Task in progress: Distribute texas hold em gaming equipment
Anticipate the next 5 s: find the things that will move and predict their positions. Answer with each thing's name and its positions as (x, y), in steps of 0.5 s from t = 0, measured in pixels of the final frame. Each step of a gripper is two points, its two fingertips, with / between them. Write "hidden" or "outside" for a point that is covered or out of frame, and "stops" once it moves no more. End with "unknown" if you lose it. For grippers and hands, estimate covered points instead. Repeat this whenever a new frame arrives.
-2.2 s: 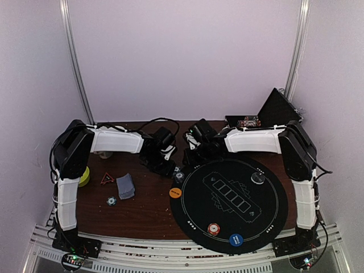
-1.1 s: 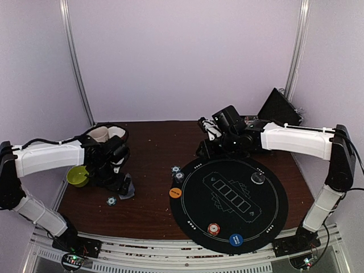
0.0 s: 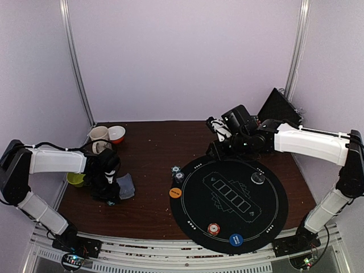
green and blue poker chip: (111, 202) (111, 202) (111, 201) (110, 200) (110, 200) (110, 201) (110, 201) (110, 202) (110, 202) hidden (142, 210)
green and blue poker chip: (111, 202) (111, 202) (111, 202) (110, 201) (110, 201) (110, 201) (110, 201) (110, 202) (110, 202) hidden (142, 210)
left gripper: (106, 201)/(115, 202) (106, 201)/(115, 202) (105, 199)/(114, 199) (103, 195)/(113, 195) (106, 198)/(115, 198) (106, 200)/(115, 200) (106, 200)/(115, 201) (106, 201)/(114, 202) (106, 201)/(114, 202) (115, 209)/(122, 210) (134, 209)/(142, 210)
right gripper: (207, 153)/(215, 159) (208, 153)/(216, 159) (209, 152)/(217, 159) (210, 152)/(218, 159) (211, 151)/(219, 159) (211, 151)/(219, 158) (211, 151)/(220, 158) (211, 150)/(220, 158) (211, 150)/(220, 157) (211, 149)/(221, 157) (215, 146)/(225, 154)

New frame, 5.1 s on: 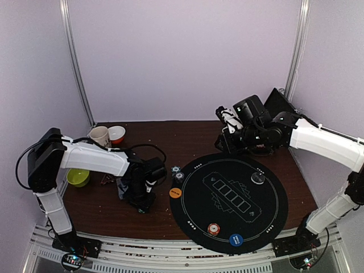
green and blue poker chip: (142, 210) (154, 192) (166, 174) (168, 171) (169, 169) (170, 169) (171, 171) (172, 175) (170, 168) (171, 163) (171, 166)
green and blue poker chip: (142, 210) (154, 192) (166, 174) (168, 171) (169, 169) (169, 169) (169, 169) hidden hidden (169, 169) (169, 169)
left gripper: (138, 209)/(146, 210) (151, 190)/(159, 192) (163, 173)/(171, 174) (166, 165)/(173, 165) (168, 163)/(175, 162) (168, 170)/(176, 170) (169, 172)/(176, 171) (170, 172)/(174, 171) (168, 166)/(172, 165) (167, 161)/(171, 159) (166, 161)/(170, 159)
right gripper: (216, 145)/(226, 154) (219, 144)/(231, 153) (222, 142)/(235, 152) (222, 142)/(235, 152) (222, 142)/(235, 152) (222, 142)/(235, 152) (222, 143)/(235, 152) stops

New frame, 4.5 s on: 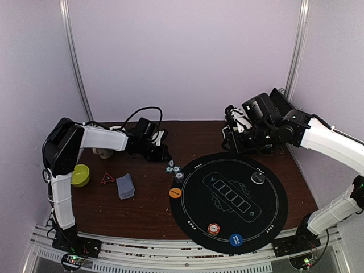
deck of blue-backed cards: (126, 187) (126, 187) (126, 187) (126, 187) (126, 187) (125, 187) (124, 187) (128, 183) (137, 173) (146, 166) (153, 164)
blue-backed playing card: (125, 185) (125, 185) (125, 185) (125, 185) (125, 185) (125, 186) (124, 186) (128, 182) (137, 172) (146, 165) (153, 162)
left gripper: (168, 162)/(172, 160) (166, 160)/(170, 158) (148, 166)/(154, 164) (116, 184)/(127, 182) (116, 190)/(133, 186) (115, 192)/(135, 189) (115, 193)/(135, 192) (119, 191)/(138, 183) (129, 188)/(145, 162) (139, 182)/(154, 148) (147, 176)/(163, 146)
right gripper: (222, 145)/(235, 154) (222, 145)/(235, 154) (223, 143)/(235, 153) (224, 141)/(235, 152) (225, 146)/(234, 157) (225, 148)/(234, 159) (225, 149)/(234, 160) (219, 149)/(230, 159) (207, 149)/(219, 158) (188, 154)/(202, 161) (164, 161)/(177, 166)

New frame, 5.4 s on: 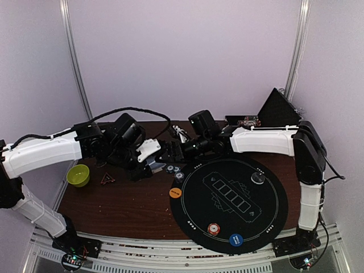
right gripper: (156, 160)/(163, 159) (157, 160)/(163, 157) (156, 162)/(161, 158) (154, 164)/(160, 159) (154, 162)/(160, 157) (155, 162)/(161, 156) (158, 161)/(162, 154) (164, 158)/(166, 154) (166, 155)/(167, 152) (159, 157)/(162, 153) (157, 161)/(160, 155)

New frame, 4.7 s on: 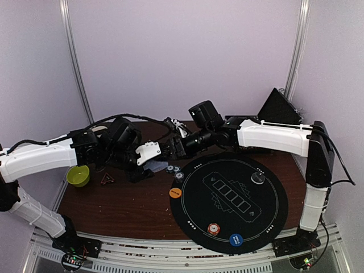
blue-backed playing card: (155, 163) (156, 163) (158, 163) (159, 163) (160, 162) (162, 162) (171, 145) (213, 131) (216, 171) (212, 174) (211, 173)
right gripper: (156, 159)/(159, 154) (158, 162)/(161, 156) (162, 160)/(164, 156) (163, 159)/(164, 156) (163, 158)/(165, 156) (167, 157)/(169, 154) (176, 142)/(177, 140) (218, 128)/(220, 126) (220, 166)/(222, 165) (216, 169)/(218, 168) (214, 169)/(216, 168)

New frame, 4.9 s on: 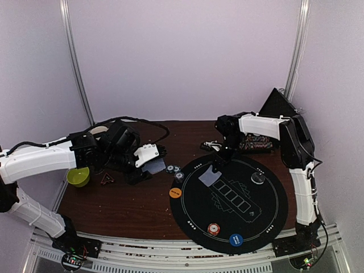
blue-backed playing card: (210, 176) (214, 164) (211, 164) (198, 182) (196, 186) (193, 192) (192, 195) (193, 196) (194, 193) (189, 192) (174, 197)
right gripper: (213, 172)/(216, 171) (216, 160)/(219, 159) (213, 160)/(215, 159) (201, 176)/(203, 175) (199, 182)/(202, 180) (197, 188)/(199, 186) (196, 191)/(198, 189) (197, 192)/(199, 190) (197, 190)/(199, 188) (193, 188)/(195, 186) (179, 194)/(180, 192)

